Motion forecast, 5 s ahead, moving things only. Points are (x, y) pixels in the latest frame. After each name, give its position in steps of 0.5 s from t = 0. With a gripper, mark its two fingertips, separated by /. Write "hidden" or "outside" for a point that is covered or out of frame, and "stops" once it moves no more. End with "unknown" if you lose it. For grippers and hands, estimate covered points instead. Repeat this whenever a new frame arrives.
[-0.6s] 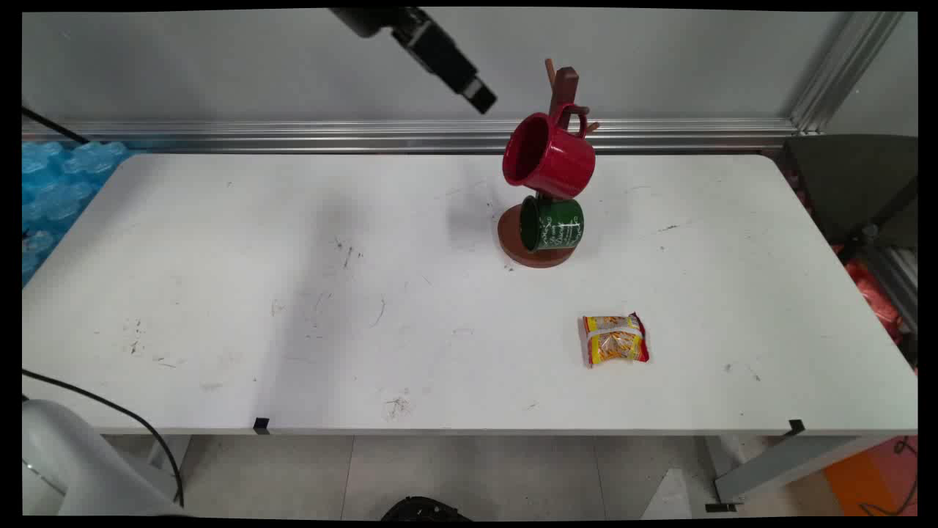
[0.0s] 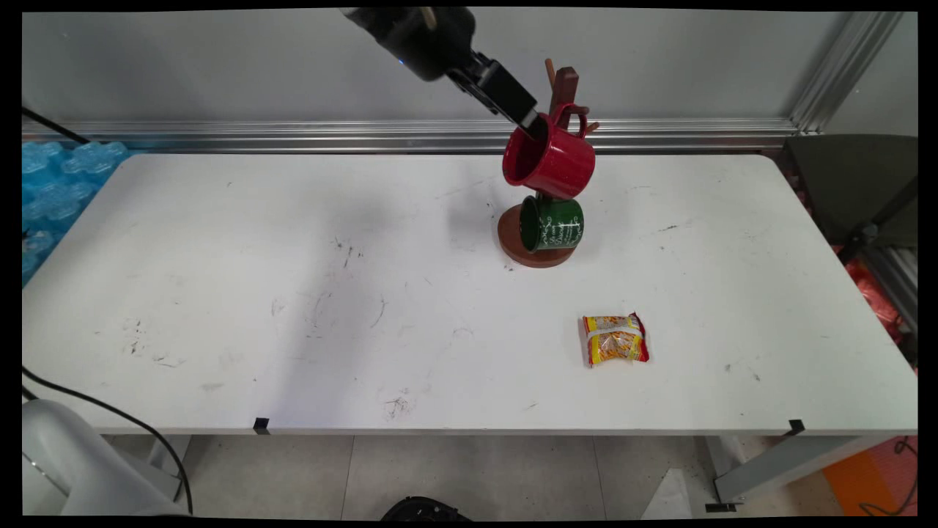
red mug: (551, 154) (551, 154) (551, 154) (551, 154) (551, 154) (554, 156) (560, 159) (564, 167) (562, 174) (520, 172) (476, 161)
robot gripper: (541, 132)/(528, 133) (555, 147)/(538, 143) (570, 162)/(548, 153) (583, 176)/(557, 163) (571, 173)/(560, 166) (571, 173)/(562, 167) (577, 177)/(568, 171) (581, 187)/(572, 180) (577, 197)/(569, 189) (532, 196)/(525, 189) (485, 188)/(479, 180)

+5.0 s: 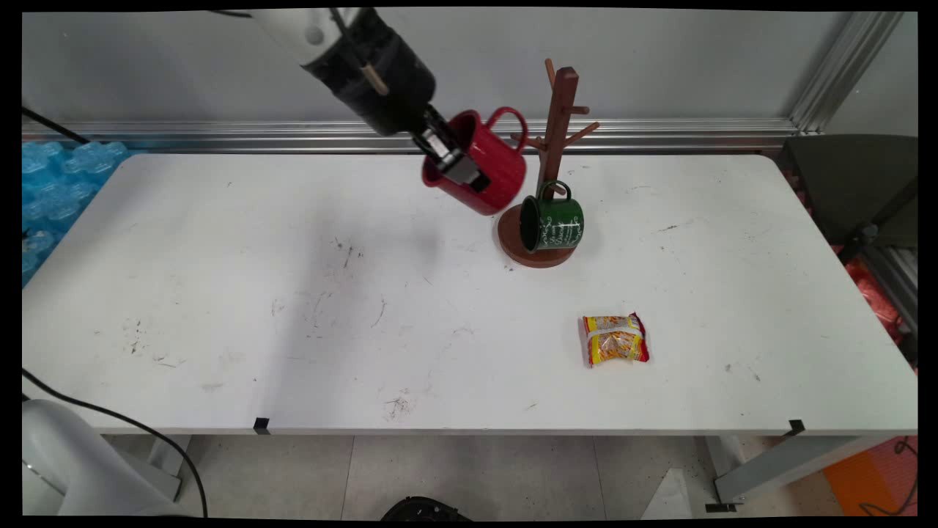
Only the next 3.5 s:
red mug: (476, 161) (439, 149) (401, 137) (380, 147) (366, 170) (354, 193) (348, 208) (346, 214)
robot gripper: (485, 188)/(479, 180) (444, 175)/(440, 167) (404, 162)/(400, 155) (380, 173)/(378, 165) (364, 196)/(363, 187) (350, 219)/(351, 209) (341, 232)/(344, 222) (337, 238)/(340, 227)

